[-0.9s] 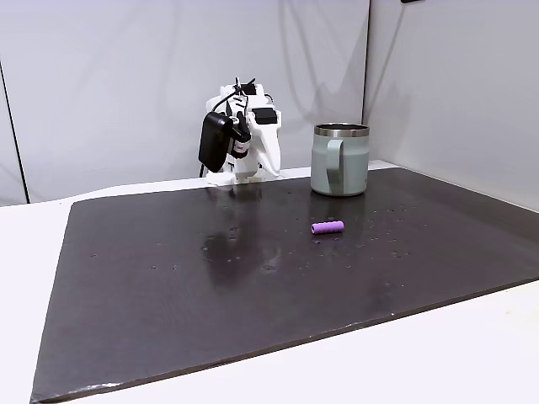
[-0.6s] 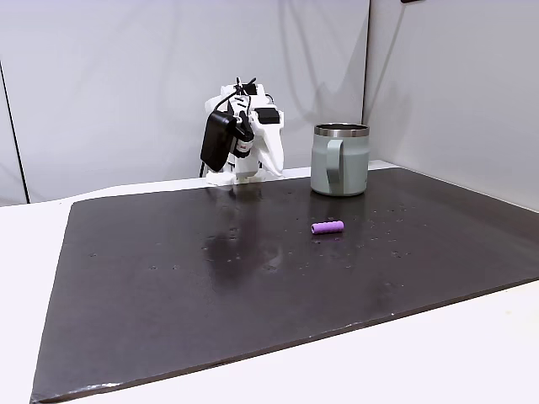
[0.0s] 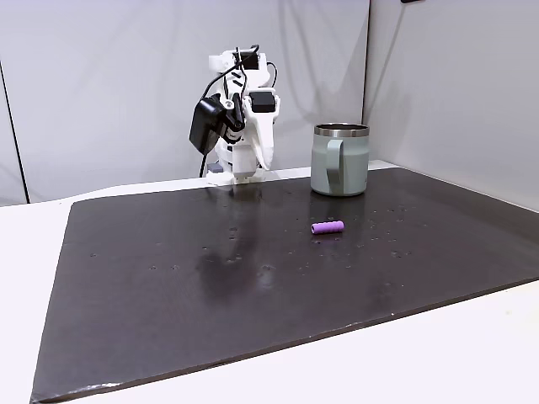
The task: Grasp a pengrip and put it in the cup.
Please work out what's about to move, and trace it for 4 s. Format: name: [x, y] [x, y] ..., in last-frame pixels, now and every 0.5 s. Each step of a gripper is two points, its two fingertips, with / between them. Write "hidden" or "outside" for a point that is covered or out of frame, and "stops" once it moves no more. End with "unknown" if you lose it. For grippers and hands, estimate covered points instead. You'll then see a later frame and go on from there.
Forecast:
purple pen grip: [328, 227] [328, 227] [328, 227] [328, 227] [327, 227] [321, 224] [321, 206] [328, 168] [336, 122]
white robot gripper: [265, 168]/[269, 169] [272, 200]/[275, 202] [295, 210]/[307, 210] [305, 216]/[319, 220] [312, 222]/[326, 230] [312, 225]/[319, 230] [315, 208]/[318, 211] [323, 170]/[327, 172] [331, 124]/[338, 124]

